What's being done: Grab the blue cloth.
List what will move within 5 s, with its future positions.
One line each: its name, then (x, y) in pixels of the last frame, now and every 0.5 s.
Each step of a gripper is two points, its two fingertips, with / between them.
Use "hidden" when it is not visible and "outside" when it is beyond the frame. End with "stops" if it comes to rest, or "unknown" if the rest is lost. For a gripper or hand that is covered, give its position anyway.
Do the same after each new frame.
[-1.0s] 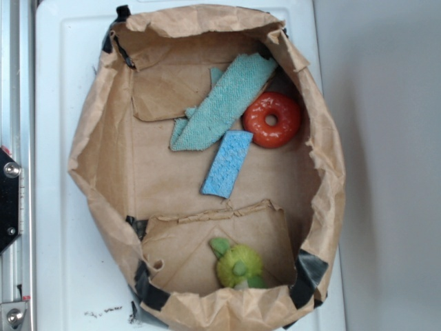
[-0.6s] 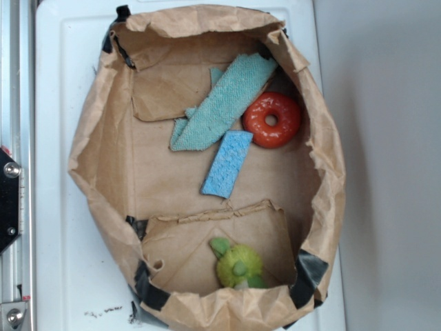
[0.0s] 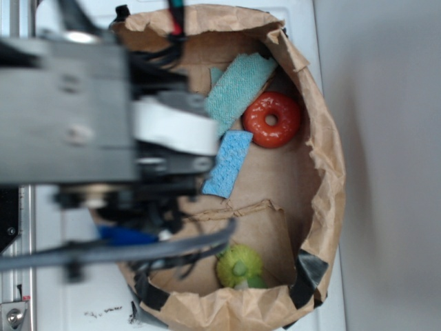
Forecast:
red toy donut: (271, 119) (271, 119) (271, 119) (274, 119) hidden (284, 109) stops
blue sponge: (227, 164) (227, 164) (227, 164) (227, 164) hidden hidden hidden (240, 162) stops
black robot gripper: (134, 107)/(131, 183) (175, 95)/(172, 160) (198, 93)/(187, 155) (226, 97)/(212, 157) (245, 100)/(229, 159) (231, 114)/(214, 169) (207, 117)/(193, 169) (202, 75)/(192, 135) (225, 72)/(212, 130) (235, 76)/(221, 128) (239, 83)/(227, 124)

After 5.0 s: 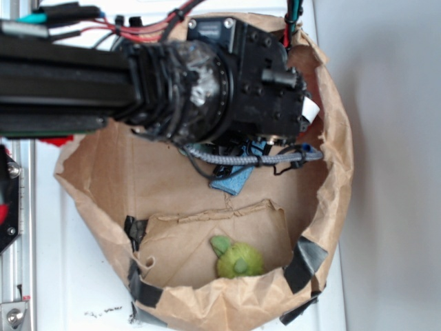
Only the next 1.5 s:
light blue cloth: (227, 105) (227, 105) (227, 97) (196, 105)
black robot gripper: (239, 83)/(227, 124) (239, 93)/(234, 113) (231, 81)/(227, 97) (192, 93)/(189, 109)

